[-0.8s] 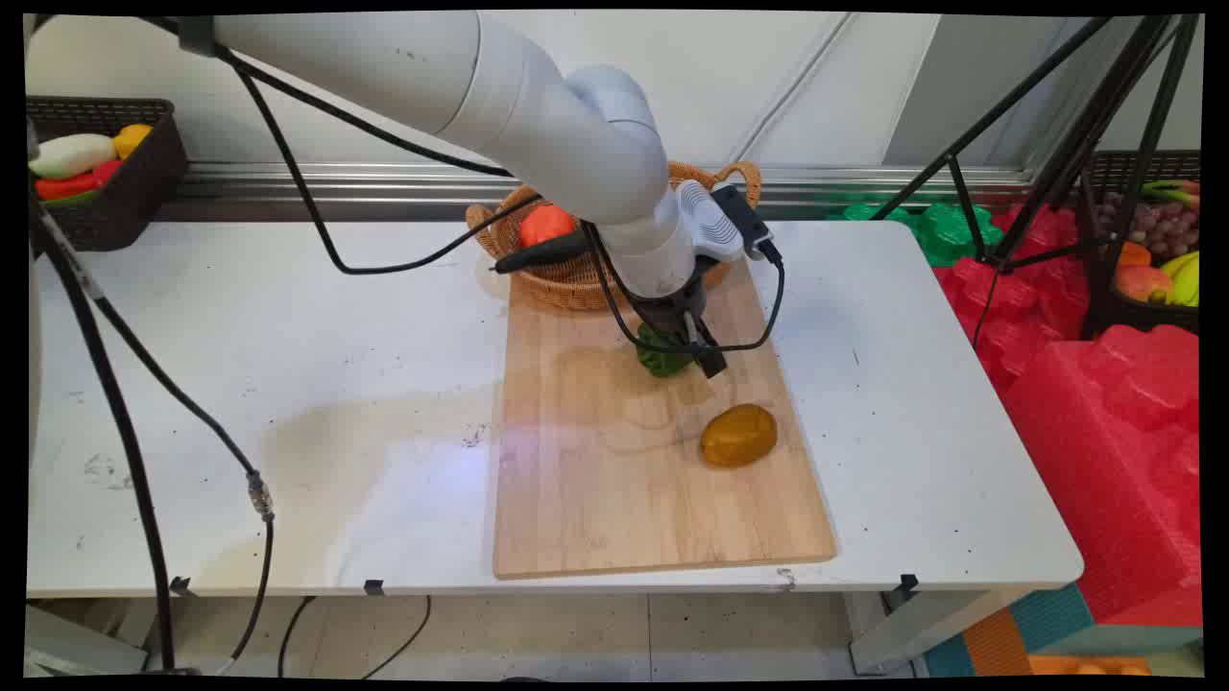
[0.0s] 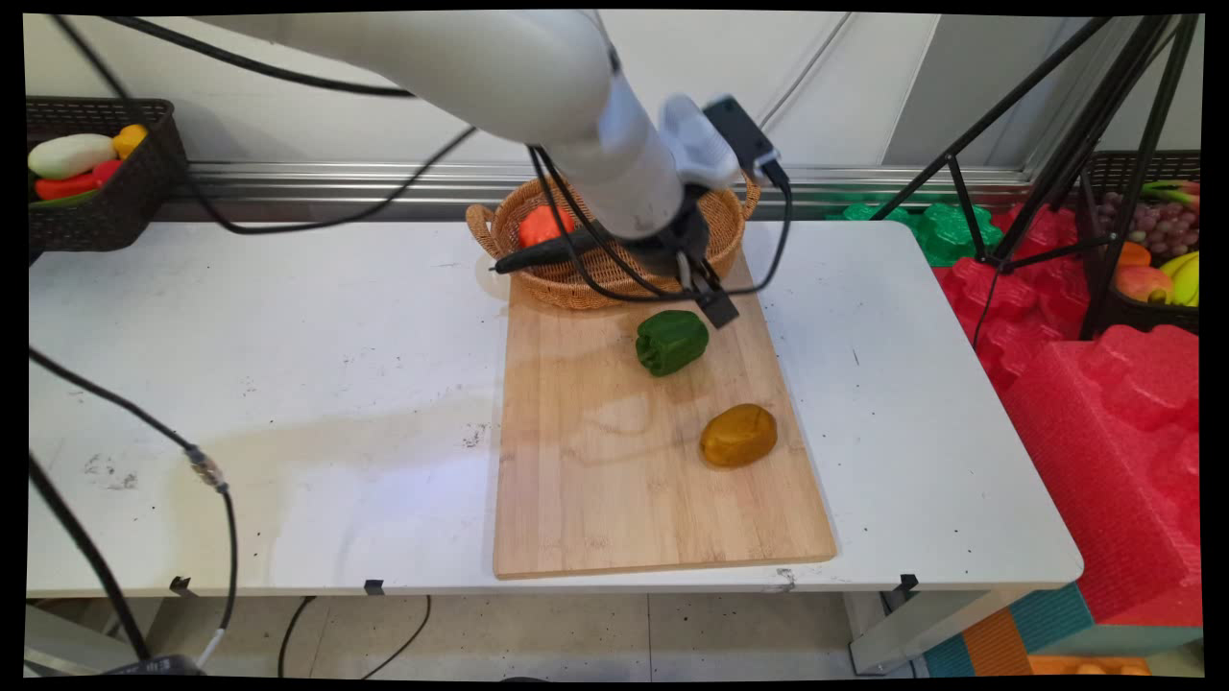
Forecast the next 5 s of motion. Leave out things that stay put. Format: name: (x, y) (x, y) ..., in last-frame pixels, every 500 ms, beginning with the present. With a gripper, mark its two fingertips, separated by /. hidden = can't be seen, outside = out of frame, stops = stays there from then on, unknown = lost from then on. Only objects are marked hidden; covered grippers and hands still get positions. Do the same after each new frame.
dark green cucumber: (584, 236) (584, 236) (584, 236) (584, 236) (584, 236) (584, 236) (582, 236) (585, 236) (595, 203) (596, 213) (584, 294)
black two-finger gripper: (724, 322)/(691, 284) (658, 273)/(628, 237) (612, 231)/(586, 199) (596, 198)/(576, 172) (613, 207)/(594, 183) (631, 227)/(612, 204) (628, 230)/(614, 210) (633, 225)/(620, 206) (646, 193)/(631, 173) (658, 202)/(641, 177) (653, 287)/(636, 258)

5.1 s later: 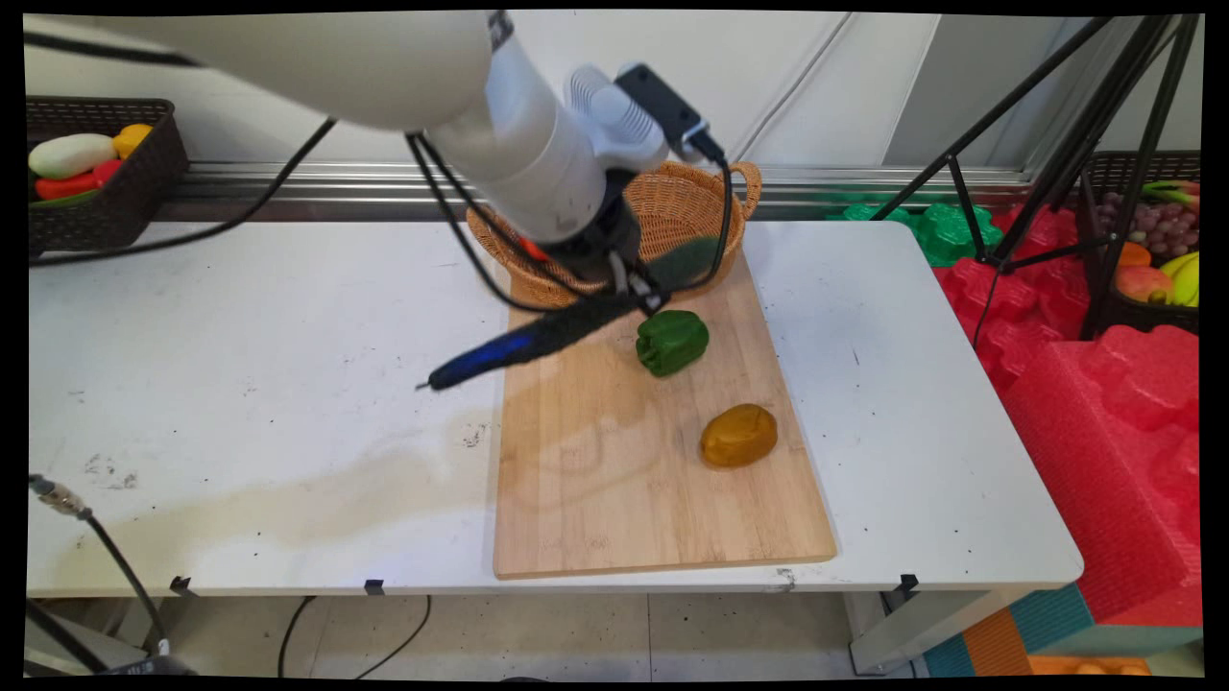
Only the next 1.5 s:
dark green cucumber: (580, 319) (597, 347) (613, 376) (624, 395)
black two-finger gripper: (651, 313)/(634, 284) (663, 345)/(645, 316) (674, 378)/(657, 347) (682, 399)/(664, 369)

